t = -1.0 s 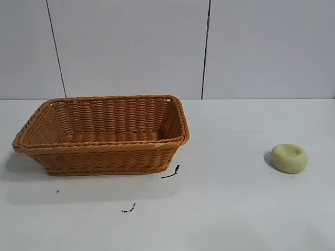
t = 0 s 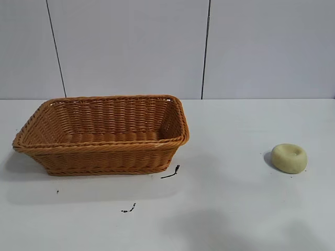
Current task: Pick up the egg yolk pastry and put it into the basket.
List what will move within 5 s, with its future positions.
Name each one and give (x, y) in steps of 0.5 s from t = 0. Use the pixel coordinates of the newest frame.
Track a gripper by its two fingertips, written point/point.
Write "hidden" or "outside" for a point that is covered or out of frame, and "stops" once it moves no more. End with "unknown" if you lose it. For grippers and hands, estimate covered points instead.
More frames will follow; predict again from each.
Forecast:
pale yellow egg yolk pastry: (289, 158) (289, 158) (289, 158) (289, 158) (292, 151) (300, 80) (225, 80) (138, 91) (122, 122) (123, 129) (124, 136)
robot's right gripper: outside (325, 81)/outside (277, 132)/(306, 130) (267, 153)/(294, 152) (279, 152)/(286, 152) (288, 77)/(296, 77) (216, 51)/(223, 50) (118, 82)/(125, 80) (111, 128)/(122, 125) (104, 88)/(130, 83) (197, 54)/(220, 53)

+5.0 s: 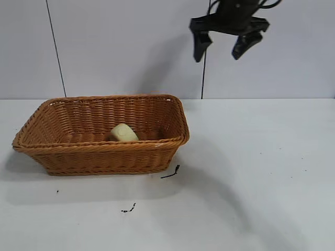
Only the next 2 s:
robot's right gripper: (197, 54)/(220, 53) (260, 61)/(285, 61) (289, 16)/(319, 18) outside outside

